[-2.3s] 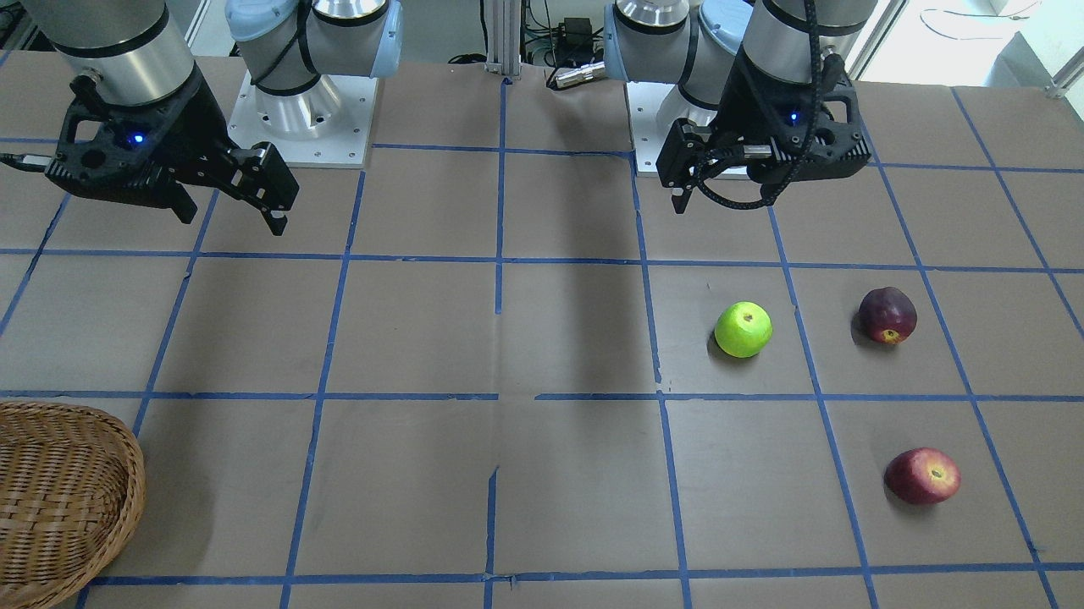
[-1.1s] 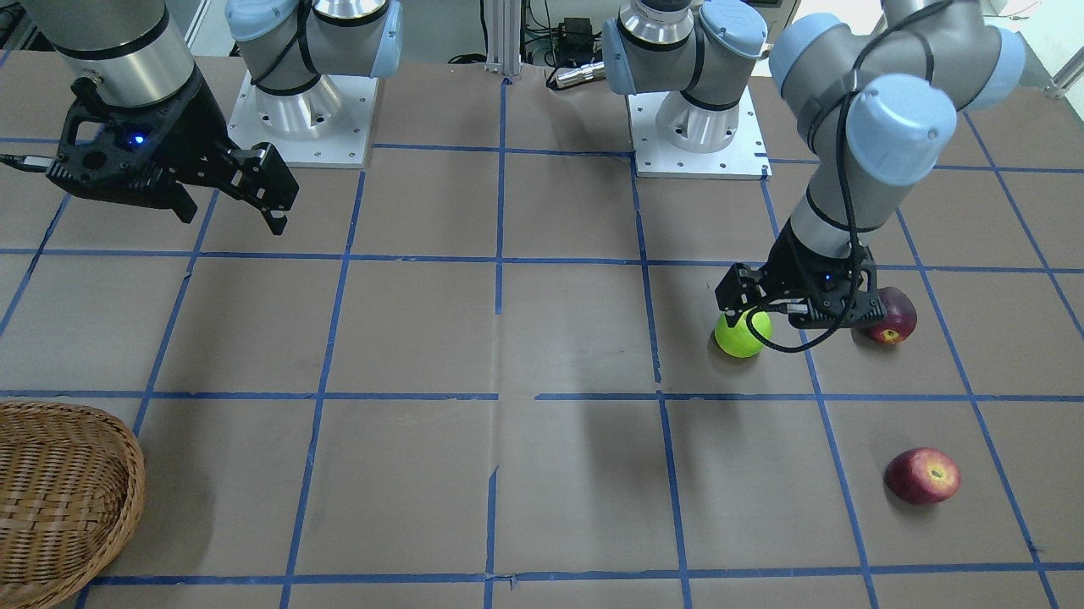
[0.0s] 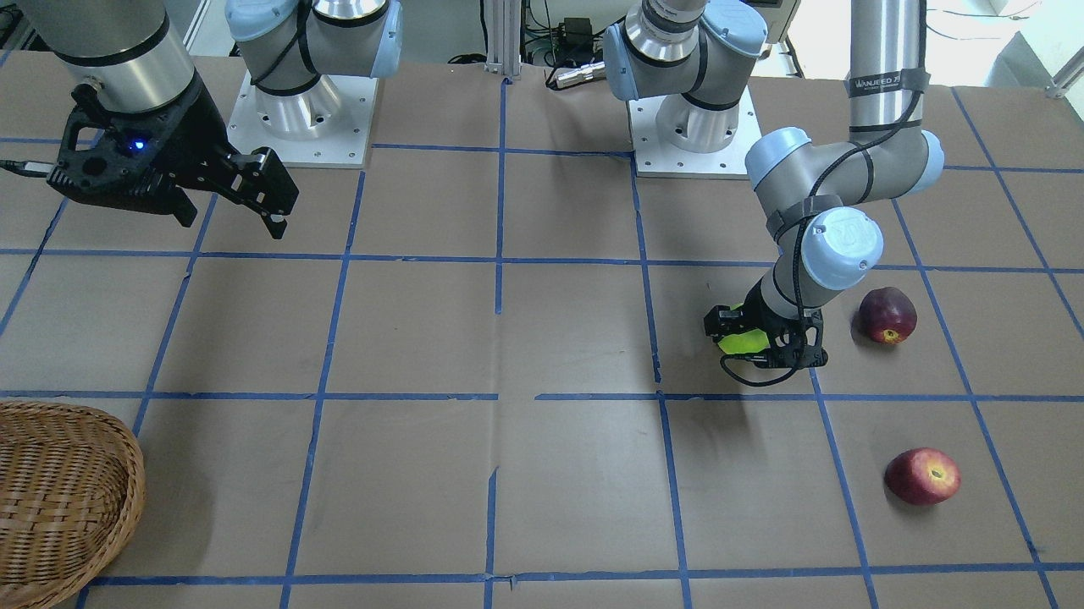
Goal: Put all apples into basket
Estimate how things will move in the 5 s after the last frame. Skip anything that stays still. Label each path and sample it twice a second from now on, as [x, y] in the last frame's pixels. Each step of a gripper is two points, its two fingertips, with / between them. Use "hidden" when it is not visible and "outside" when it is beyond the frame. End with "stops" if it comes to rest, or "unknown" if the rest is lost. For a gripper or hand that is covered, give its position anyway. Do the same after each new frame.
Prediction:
green apple: [742, 330] [661, 361] [580, 385] [505, 389] [505, 389] [505, 389] [505, 389] [505, 389] [505, 389] [417, 402] [284, 420]
dark purple apple: [886, 316] [886, 316] [886, 316] [886, 316] [886, 316] [886, 316] [886, 316] [886, 316] [886, 316] [820, 330] [721, 350]
robot's left gripper: [766, 335]/[713, 337] [728, 355]/[679, 368] [578, 372]/[531, 401] [526, 366]/[475, 399] [590, 368]/[530, 394] [807, 365]/[734, 364] [942, 346]/[877, 324] [937, 333]/[883, 312] [894, 327]/[846, 307] [896, 335]/[854, 324] [859, 354]/[811, 355]
robot's right gripper: [280, 233]/[197, 222] [280, 233]/[198, 222] [275, 236]/[193, 224] [271, 240]/[189, 228] [294, 286]/[217, 274] [394, 332]/[324, 318] [496, 366]/[432, 353] [526, 378]/[465, 368] [532, 388]/[472, 378] [529, 389]/[472, 380] [482, 394]/[429, 383]

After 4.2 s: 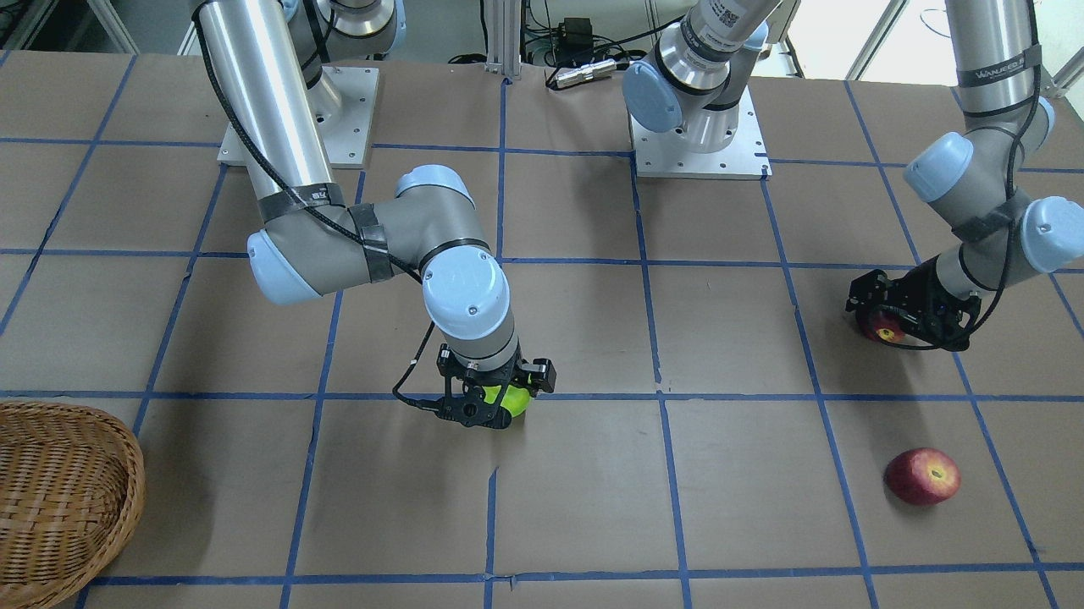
green apple: [505, 389] [372, 408] [240, 427] [124, 443] hidden hidden hidden hidden hidden hidden hidden
dark purple apple: [886, 316] [787, 336] [688, 356] [592, 376] [517, 395] stops
red apple: [921, 477] [921, 477] [921, 477] [921, 477] [921, 477] [921, 477] [921, 477] [921, 477] [921, 477] [904, 455] [859, 395]
robot's left gripper: [894, 327]/[846, 308] [900, 344]/[855, 336] [805, 354]/[757, 361] [599, 369]/[554, 389] [528, 386]/[483, 411] [547, 366]/[494, 397] [776, 392]/[710, 407] [974, 476]/[903, 469] [964, 491]/[900, 481] [933, 481]/[882, 472] [902, 430]/[854, 427]
robot's right gripper: [531, 388]/[472, 378] [525, 390]/[474, 382] [413, 406]/[356, 392] [148, 443]/[78, 431] outside outside outside [69, 464]/outside [339, 425]/[260, 451] [494, 385]/[431, 418] [540, 376]/[484, 406]

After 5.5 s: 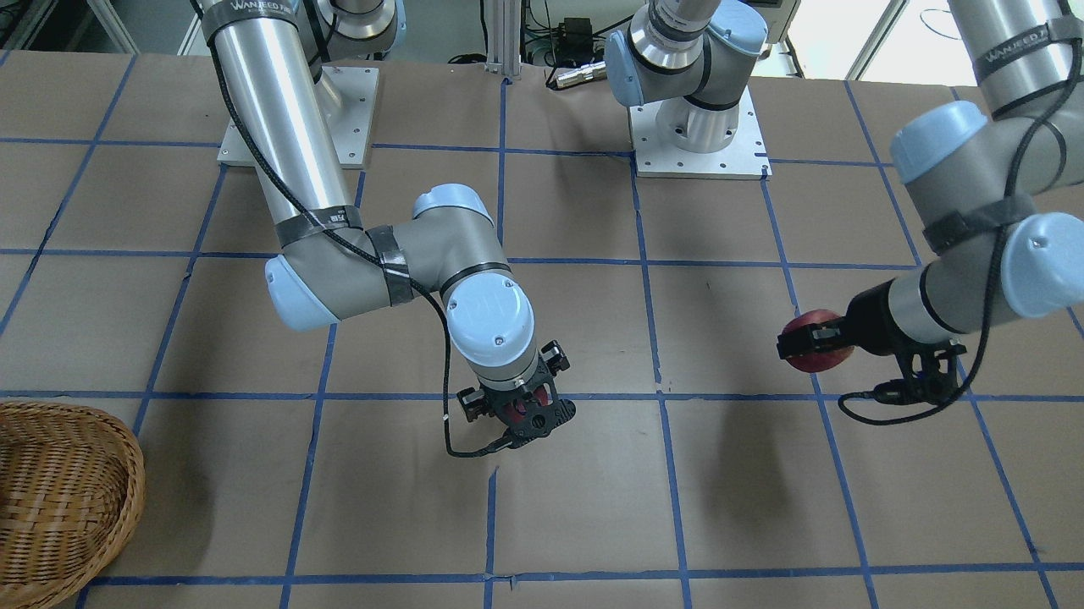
dark purple apple: [515, 396] [379, 420] [244, 444] [117, 467] [46, 480] [5, 488] stops
red apple: [816, 340] [706, 352] [595, 364] [497, 374] [490, 378] stops
robot's left gripper: [824, 347]/[778, 354] [722, 317]/[678, 333] [592, 347]/[551, 369] [512, 370]/[470, 389] [537, 372]/[478, 389] [617, 295]/[545, 302] [725, 213]/[647, 210] [760, 196]/[681, 196] [779, 212]/[696, 215] stops
robot's right gripper: [545, 378]/[491, 407] [537, 401]/[491, 424] [411, 435]/[354, 452] [152, 472]/[81, 483] [41, 486]/outside [33, 498]/outside [32, 483]/outside [122, 411]/[32, 426] [319, 362]/[240, 373] [455, 371]/[386, 376] [494, 392]/[430, 386]

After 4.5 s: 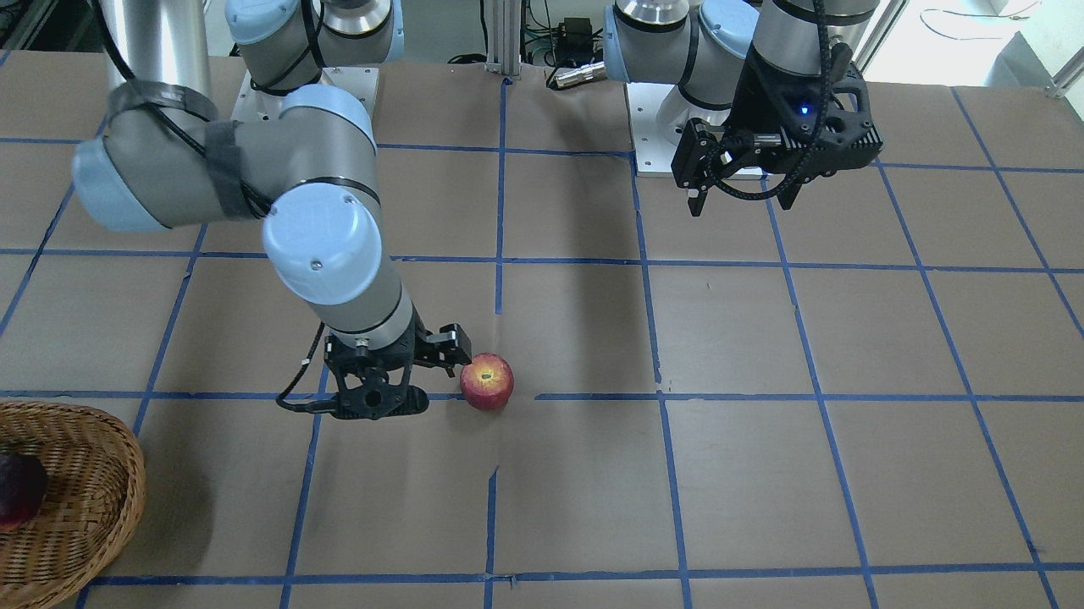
red apple: [486, 381] [486, 381] [486, 381] [483, 381] [454, 385] [362, 400] [175, 431] [82, 465] [63, 491] [68, 502] [68, 502]
robot's right gripper: [447, 368]/[377, 374] [492, 392]/[428, 386] [513, 388]/[454, 378] [518, 375]/[463, 367] [502, 378]/[454, 372] [407, 389]/[353, 379] [212, 420]/[151, 412] [124, 459]/[60, 455] [101, 479]/[38, 474] [100, 479]/[22, 471] [97, 453]/[8, 446]

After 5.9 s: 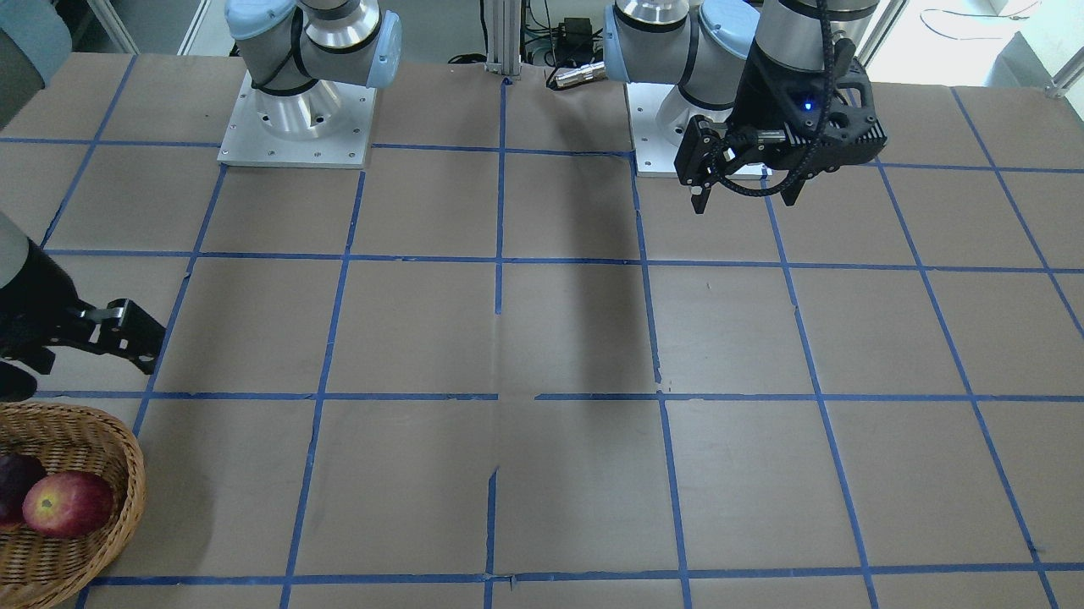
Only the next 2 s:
robot's right gripper: [151, 368]/[55, 368] [261, 317]/[172, 317] [278, 240]/[189, 240] [287, 198]/[200, 198] [287, 208]/[200, 208]

